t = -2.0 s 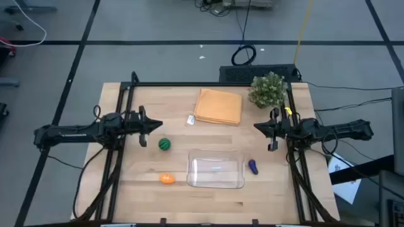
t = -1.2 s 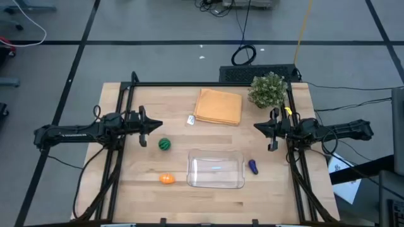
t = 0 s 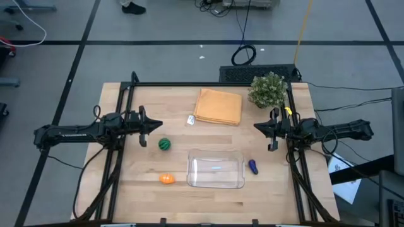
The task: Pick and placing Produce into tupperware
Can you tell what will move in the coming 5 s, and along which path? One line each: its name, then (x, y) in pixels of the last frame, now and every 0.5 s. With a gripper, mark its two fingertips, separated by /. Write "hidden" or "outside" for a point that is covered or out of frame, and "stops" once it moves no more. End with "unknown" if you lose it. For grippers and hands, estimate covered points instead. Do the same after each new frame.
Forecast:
robot's left gripper: (163, 123)/(163, 124) (163, 123)/(163, 124) (163, 123)/(163, 124) (163, 123)/(163, 124) (163, 122)/(163, 123) (158, 122)/(158, 123) (155, 117)/(155, 118) (155, 119)/(155, 120) (155, 119)/(155, 120) (155, 119)/(155, 120) (154, 111)/(154, 113)

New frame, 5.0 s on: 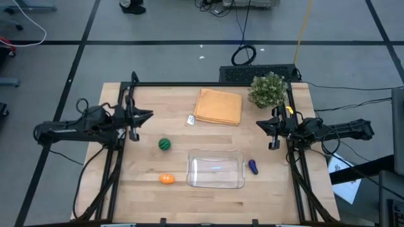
robot's left gripper: (154, 111)/(154, 113) (157, 104)/(159, 112) (161, 110)/(164, 120) (160, 122)/(163, 132) (161, 128)/(163, 138) (163, 131)/(165, 141) (162, 132)/(165, 144) (162, 135)/(165, 147) (165, 136)/(168, 148) stops

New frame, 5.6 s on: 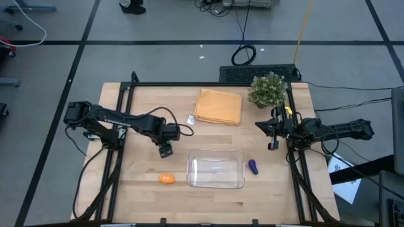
green toy watermelon: (165, 144) (165, 144) (166, 145) (167, 145) (168, 140) (174, 131) (175, 125) (167, 121) (160, 120) (161, 127) (162, 131)
robot's left gripper: (163, 137)/(167, 148) (163, 138)/(167, 149) (165, 138)/(169, 149) (166, 137)/(168, 148) (170, 132)/(172, 144) (173, 123)/(176, 136) (180, 119)/(180, 134) (166, 113)/(167, 128) (157, 108)/(158, 124) (166, 125)/(164, 140) (158, 124)/(156, 140)

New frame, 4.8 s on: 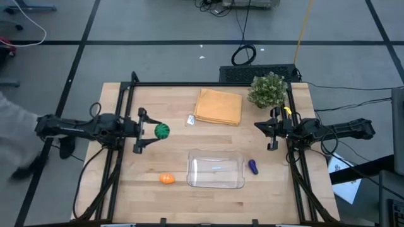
green toy watermelon: (162, 131) (162, 131) (161, 130) (160, 130) (169, 132) (177, 134) (191, 137) (198, 140) (206, 143) (210, 146) (212, 149)
robot's left gripper: (162, 124)/(160, 139) (158, 127)/(156, 142) (158, 127)/(156, 142) (161, 123)/(160, 137) (169, 125)/(167, 140) (178, 127)/(174, 143) (192, 129)/(188, 145) (200, 132)/(196, 148) (207, 135)/(203, 151) (214, 141)/(210, 157) (212, 141)/(211, 155)

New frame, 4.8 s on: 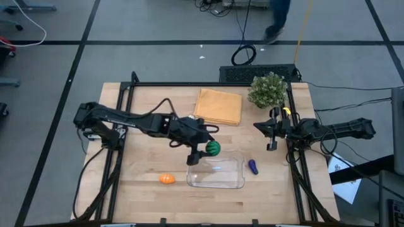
green toy watermelon: (213, 148) (212, 151) (213, 157) (212, 162) (211, 165) (209, 166) (208, 166) (207, 166) stops
robot's left gripper: (214, 140)/(212, 155) (212, 142)/(211, 157) (213, 151)/(212, 165) (212, 156)/(212, 170) (211, 159)/(211, 172) (210, 156)/(210, 169) (207, 158)/(208, 171) (207, 159)/(207, 172) stops

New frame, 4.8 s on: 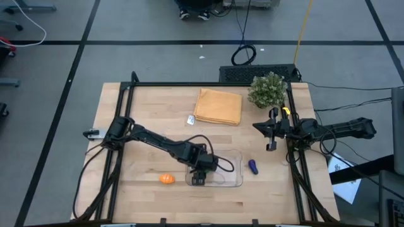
robot's left gripper: (206, 162)/(205, 174) (207, 162)/(206, 173) (206, 160)/(205, 172) (206, 161)/(205, 173) (205, 161)/(204, 173) (205, 160)/(204, 173) (205, 162)/(203, 175) (205, 161)/(203, 176) (205, 160)/(203, 176) (210, 152)/(207, 168) (209, 155)/(208, 162)

